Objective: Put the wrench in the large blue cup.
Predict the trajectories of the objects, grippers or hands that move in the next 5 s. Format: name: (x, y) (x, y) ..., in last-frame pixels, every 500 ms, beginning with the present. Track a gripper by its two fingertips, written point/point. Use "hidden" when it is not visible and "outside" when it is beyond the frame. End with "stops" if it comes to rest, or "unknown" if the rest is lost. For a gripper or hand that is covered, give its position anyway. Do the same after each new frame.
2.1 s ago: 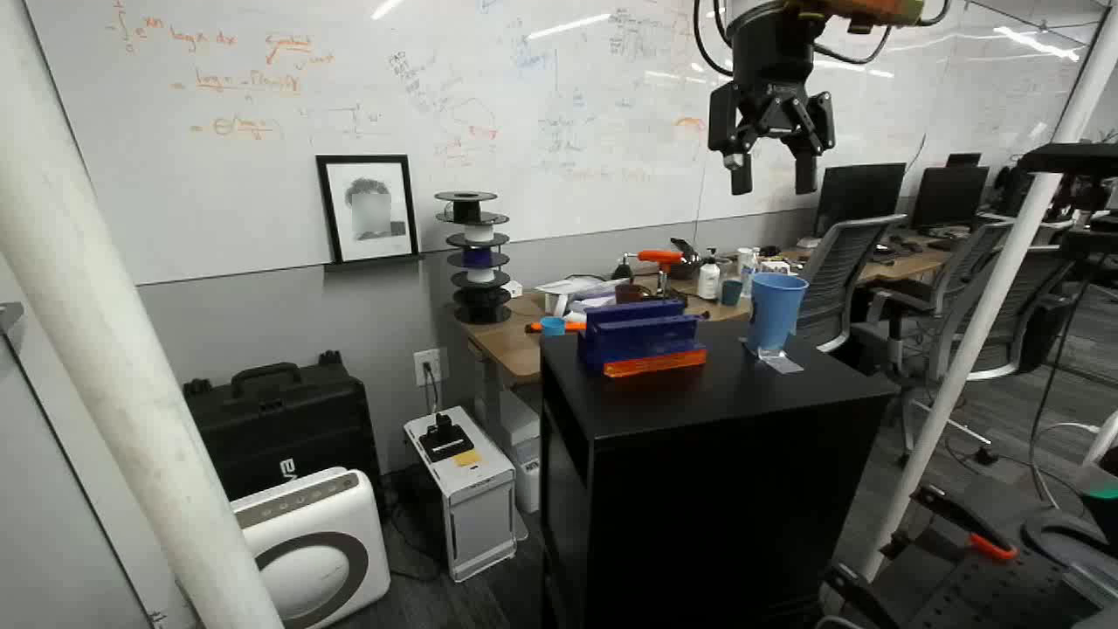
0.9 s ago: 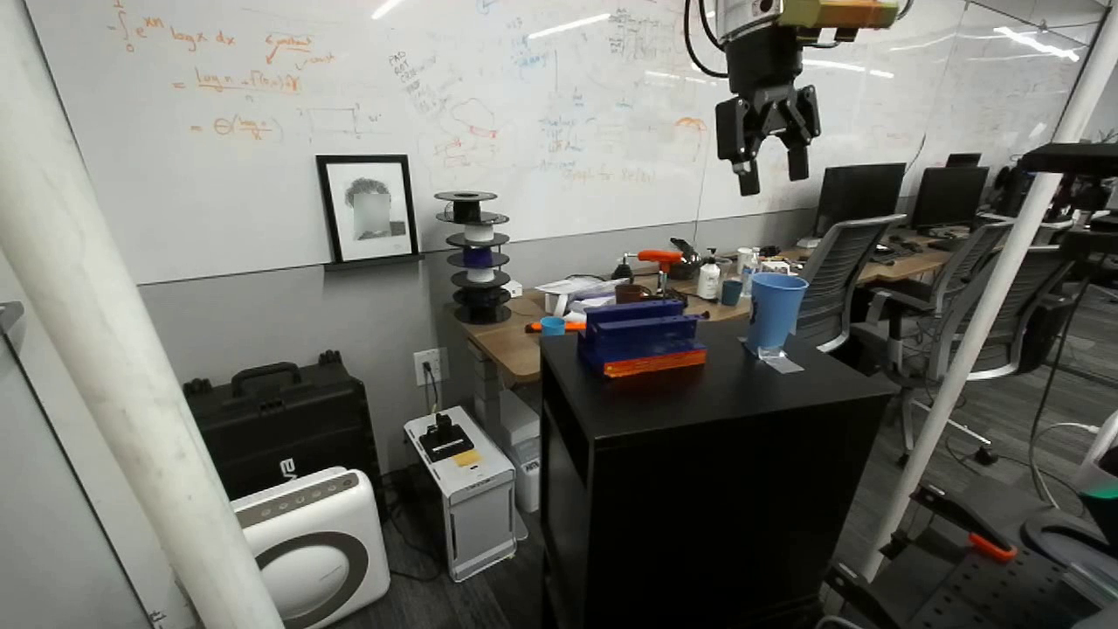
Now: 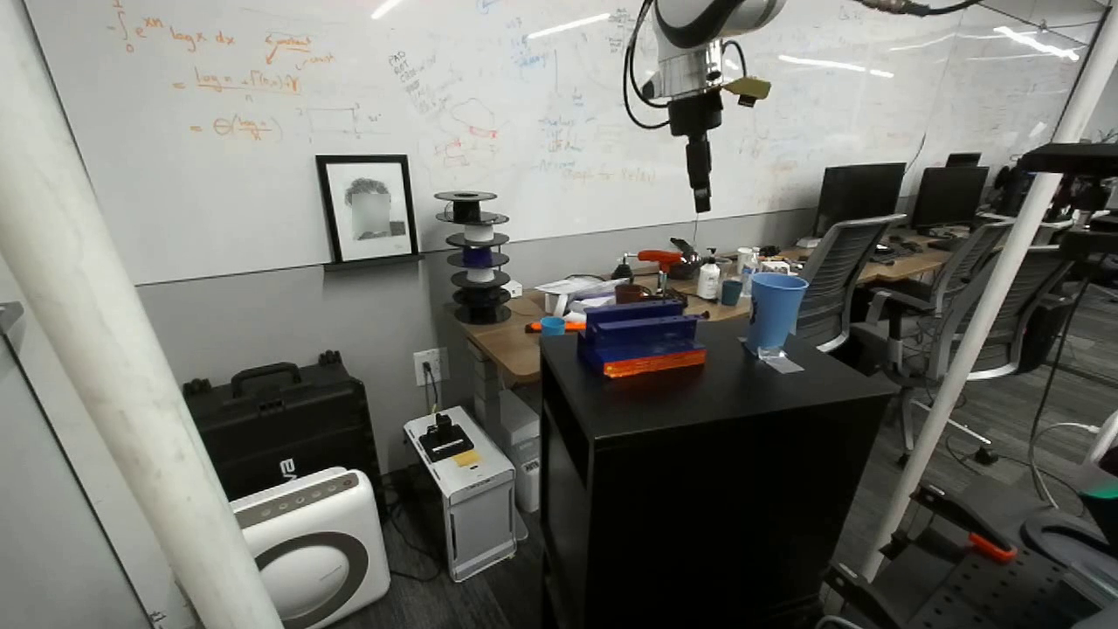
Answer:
gripper: (706, 200)/(705, 213) (668, 231)/(681, 242) (648, 247)/(662, 258) (653, 250)/(660, 257) (654, 248)/(664, 258) (663, 245)/(663, 261) (665, 237)/(644, 251) (684, 238)/(645, 244) (707, 248)/(661, 246) (687, 250)/(640, 240) (660, 256)/(634, 245)

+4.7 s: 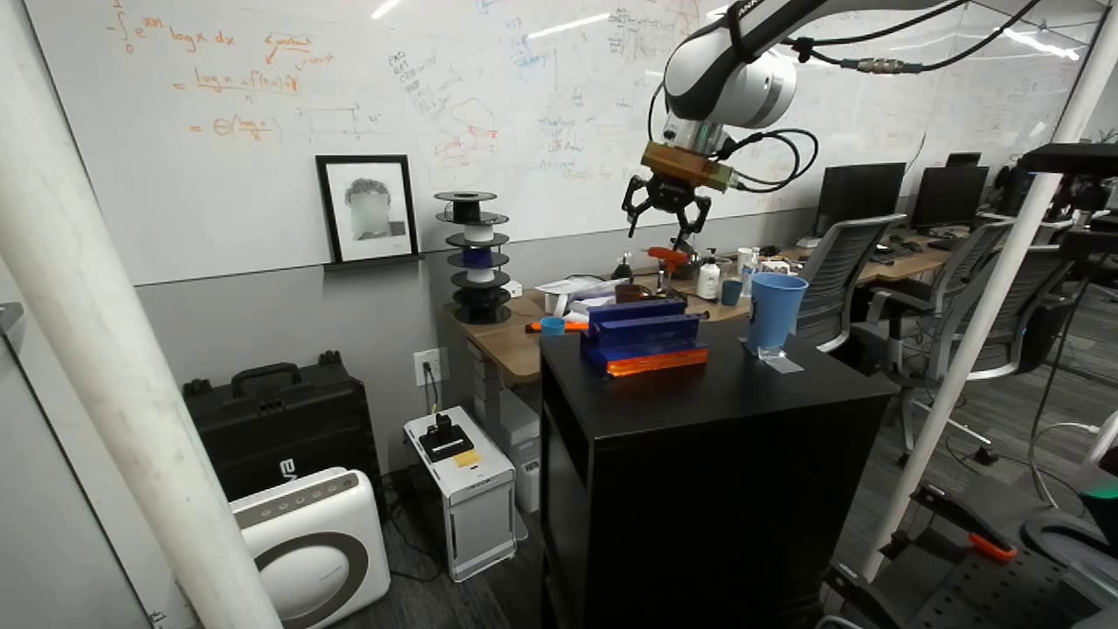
orange T-handle wrench: (666, 283) (672, 285) (671, 285) (669, 285) (667, 285) (667, 285) (667, 285) (667, 285) (662, 284) (663, 253) (680, 207)
gripper: (675, 251)/(633, 238) (666, 256)/(635, 242) (667, 239)/(628, 220) (655, 240)/(606, 227) (702, 242)/(645, 243) (727, 237)/(674, 247) (695, 247)/(645, 250) (683, 271)/(643, 271) (668, 269)/(657, 268) (662, 236)/(651, 235) (686, 183)/(674, 182)

